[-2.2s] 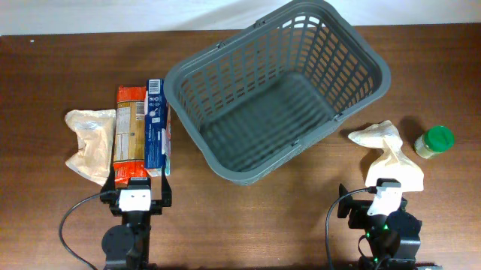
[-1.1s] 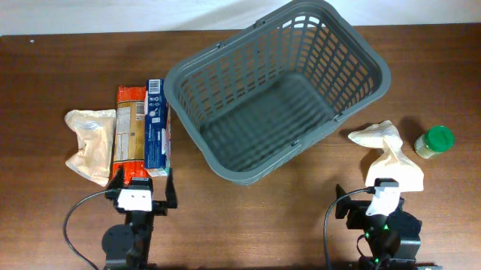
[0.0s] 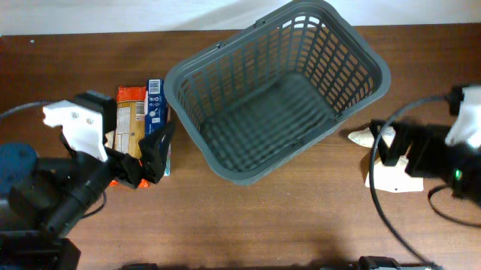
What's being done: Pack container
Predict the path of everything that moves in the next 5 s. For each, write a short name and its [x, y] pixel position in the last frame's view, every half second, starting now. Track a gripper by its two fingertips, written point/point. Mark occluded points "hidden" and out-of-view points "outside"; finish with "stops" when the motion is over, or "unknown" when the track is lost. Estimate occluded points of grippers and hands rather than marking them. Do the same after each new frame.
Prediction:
grey plastic basket: [277, 93] [277, 93] [277, 93] [277, 93] [276, 91] [277, 79] [283, 71] [284, 71] [283, 71] [274, 71] [259, 71]
robot's left gripper: [117, 104]/[169, 121] [155, 126]/[155, 126] [234, 180]/[234, 180] [264, 178]/[264, 178] [269, 179]/[269, 179] [246, 153]/[246, 153] [225, 128]/[225, 128] [148, 111]/[153, 113] [93, 116]/[99, 117] [98, 116]/[103, 117] [98, 117]/[103, 117]
robot's right gripper: [376, 124]/[421, 128] [383, 106]/[383, 106] [378, 76]/[378, 76] [353, 76]/[353, 76] [351, 87]/[351, 87] [352, 93]/[352, 93] [352, 96]/[352, 96] [397, 47]/[397, 47] [398, 60]/[398, 60] [374, 57]/[374, 57] [362, 57]/[362, 57]

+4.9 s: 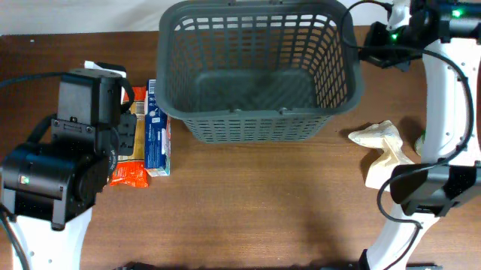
blue tissue pack: [157, 127] [157, 127] [157, 127] [157, 127] [157, 127] [156, 128] [143, 84] [146, 30] [190, 41] [240, 62] [250, 70]
robot's left gripper: [99, 117]/[104, 117] [74, 112]/[96, 109] [115, 119]/[145, 120] [140, 126]/[164, 127] [145, 123]/[166, 125] [155, 129]/[158, 129] [145, 98]/[148, 98] [129, 7]/[133, 8] [233, 27]/[235, 32] [236, 64]/[236, 68] [248, 53]/[248, 58]
robot's right gripper: [361, 55]/[361, 55] [444, 85]/[444, 85] [470, 81]/outside stops

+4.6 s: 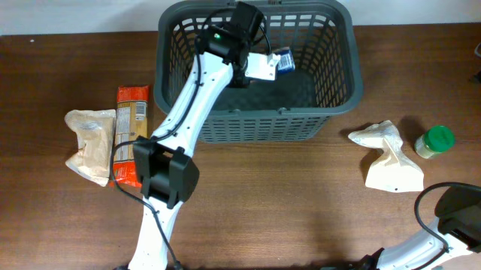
blue tissue pack: [250, 66] [250, 70] [250, 75] stops
orange spaghetti packet: [130, 137] [130, 137] [130, 137] [130, 137] [130, 137] [130, 137] [131, 136] [130, 126] [116, 79] [169, 41] [276, 61]
robot's left gripper: [239, 66]/[239, 69] [249, 45]/[247, 70] [208, 43]/[241, 70] [71, 73]/[121, 66] [105, 131]/[141, 126] [115, 138]/[149, 135] [121, 132]/[152, 129] [134, 132]/[136, 132] [104, 63]/[106, 63] [206, 9]/[207, 11] [266, 61]/[266, 63]

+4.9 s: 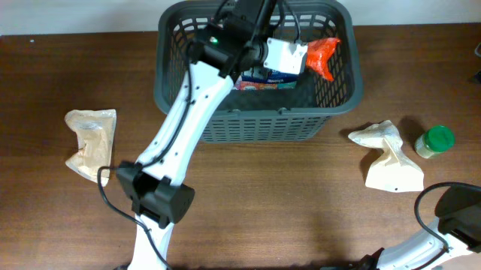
orange spaghetti packet: [278, 57] [268, 77] [257, 96] stops
beige grain pouch: [92, 146] [92, 146] [92, 146] [92, 146] [92, 146] [90, 110] [143, 31] [288, 44] [285, 99] [284, 111] [284, 112]
robot's left gripper: [270, 48]/[270, 50] [255, 74]/[257, 87] [162, 5]/[206, 31] [52, 113]/[90, 103] [87, 152]/[113, 146] [75, 102]/[75, 102] outside [267, 68]/[267, 68] [280, 79]/[290, 113] outside [48, 70]/[96, 65]
robot's right gripper: [470, 81]/outside [470, 81]/outside [470, 81]/outside [470, 81]/outside [470, 81]/outside [470, 81]/outside [470, 81]/outside [470, 81]/outside [470, 81]/outside [477, 72]/outside [478, 93]/outside

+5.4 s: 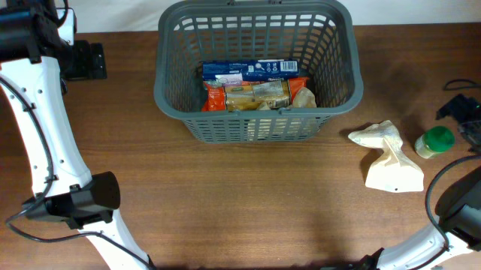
green-lidded jar: [434, 142] [434, 142] [434, 142] [434, 142] [434, 143] [434, 145] [434, 149] [396, 123] [307, 56] [285, 82] [282, 102]
robot's right gripper: [437, 120]/[464, 147] [417, 134]/[440, 160] [424, 132]/[442, 159] [431, 130]/[448, 159] [430, 132]/[445, 159] [425, 138]/[439, 164] [425, 144]/[436, 163] [436, 99]/[448, 117] [299, 34]/[324, 31] [268, 86]/[289, 83] [310, 29]/[359, 25]

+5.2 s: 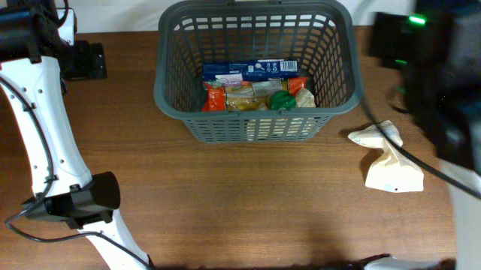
crumpled cream bag: [389, 157] [389, 157] [389, 157] [381, 160] [395, 76] [292, 58] [217, 81] [226, 87] [242, 89] stops
robot's right gripper: [396, 19]/[459, 28] [413, 118]/[448, 138] [370, 148]/[404, 154] [378, 158]/[384, 159] [432, 25]/[434, 25] [251, 49]/[251, 49] [213, 96]/[215, 91] [219, 60]/[247, 30] [254, 42]/[291, 12] [409, 90]/[478, 80] [455, 164]/outside

